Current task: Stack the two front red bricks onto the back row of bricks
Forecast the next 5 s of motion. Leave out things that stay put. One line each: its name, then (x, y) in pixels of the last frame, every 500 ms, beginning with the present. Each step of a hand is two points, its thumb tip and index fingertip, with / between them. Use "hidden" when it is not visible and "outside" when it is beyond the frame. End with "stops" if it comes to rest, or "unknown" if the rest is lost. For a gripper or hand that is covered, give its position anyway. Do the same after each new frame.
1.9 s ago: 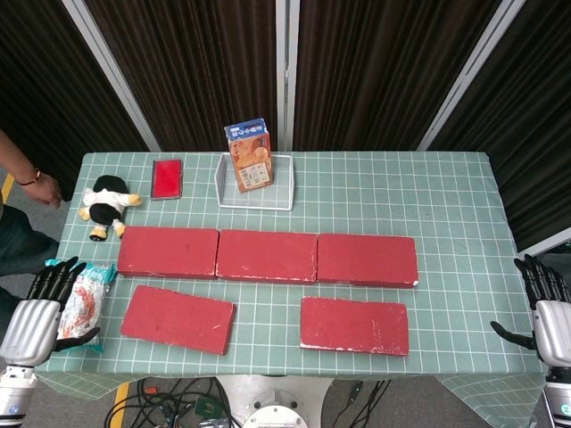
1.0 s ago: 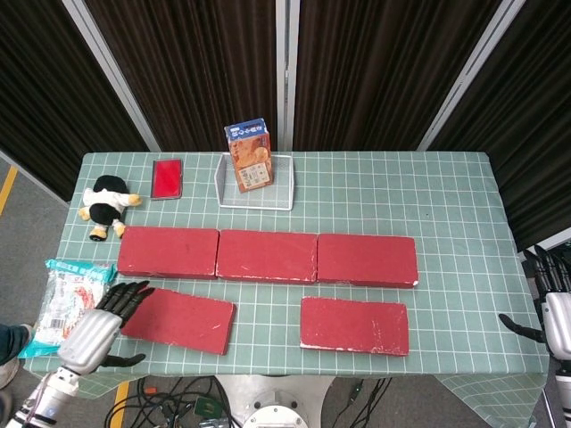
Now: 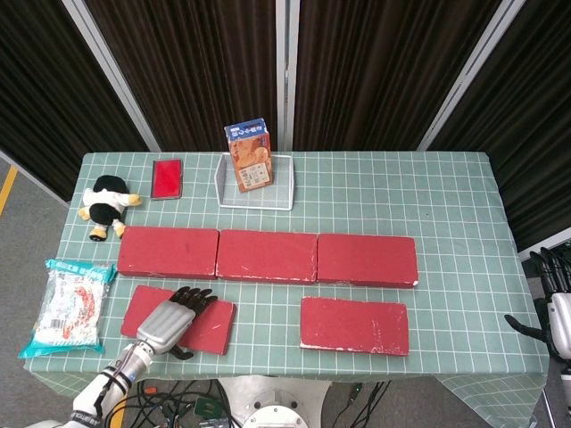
red brick: (178, 319) (178, 319) (179, 320) (183, 280) (195, 255) (206, 249) stops
left robot hand: (193, 355)/(217, 297) (197, 352)/(220, 294) (199, 352)/(222, 293) (206, 311)/(224, 251) (220, 284)/(234, 224) (230, 276)/(244, 218) stops
right robot hand: (505, 316)/(530, 252) (506, 317)/(531, 253) (508, 317)/(534, 253) (510, 315)/(537, 253) (515, 314)/(544, 251) (517, 313)/(546, 249) (516, 313)/(546, 248) (516, 313)/(545, 249) (515, 313)/(543, 249) stops

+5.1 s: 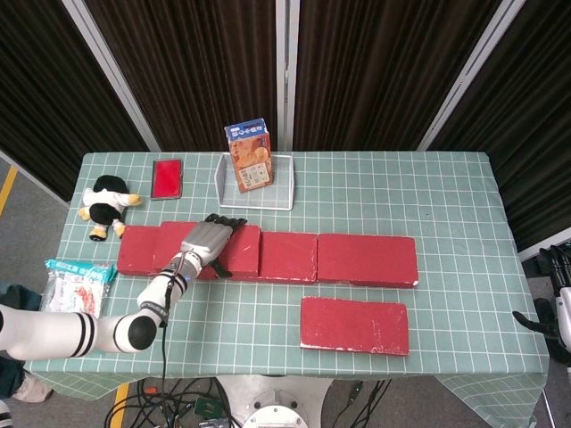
left robot hand: (231, 274)/(247, 220) (230, 275)/(248, 221) (231, 274)/(249, 221) (232, 274)/(249, 221) (232, 274)/(248, 221) (233, 273)/(249, 220) (228, 271)/(244, 217) (187, 267)/(201, 203) (119, 321)/(119, 255) (101, 333)/(94, 269) (94, 333)/(84, 269)
right robot hand: (513, 313)/(540, 250) (513, 313)/(540, 250) (515, 313)/(541, 250) (515, 313)/(542, 250) (517, 313)/(544, 250) (517, 314)/(545, 251) (514, 315)/(542, 251) (498, 325)/(516, 258) (428, 359)/(414, 292) (393, 360)/(371, 299) (375, 358)/(351, 299)

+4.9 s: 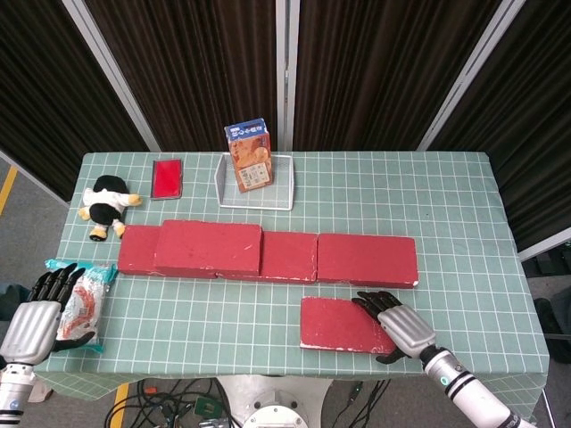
chipped red brick: (354, 326) (353, 325) (351, 318) (344, 261) (329, 250) (321, 249) (317, 251) (315, 251) stops
right robot hand: (377, 358)/(352, 300) (368, 355)/(344, 297) (366, 350)/(344, 288) (363, 293)/(341, 230) (347, 278)/(322, 220) (338, 275)/(311, 219) (334, 276)/(307, 222) (331, 276)/(305, 222) stops

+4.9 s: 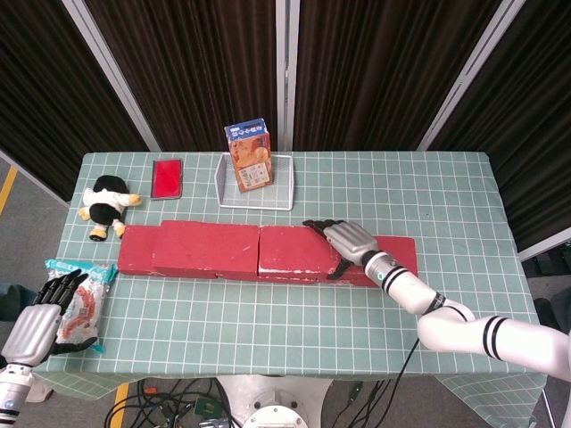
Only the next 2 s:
left robot hand: (97, 338)/(87, 275) (97, 339)/(88, 275) (95, 338)/(85, 274) (92, 336)/(81, 272) (85, 332)/(71, 267)
right robot hand: (327, 277)/(302, 223) (327, 278)/(302, 225) (327, 279)/(302, 224) (341, 277)/(319, 219) (400, 269)/(387, 203)

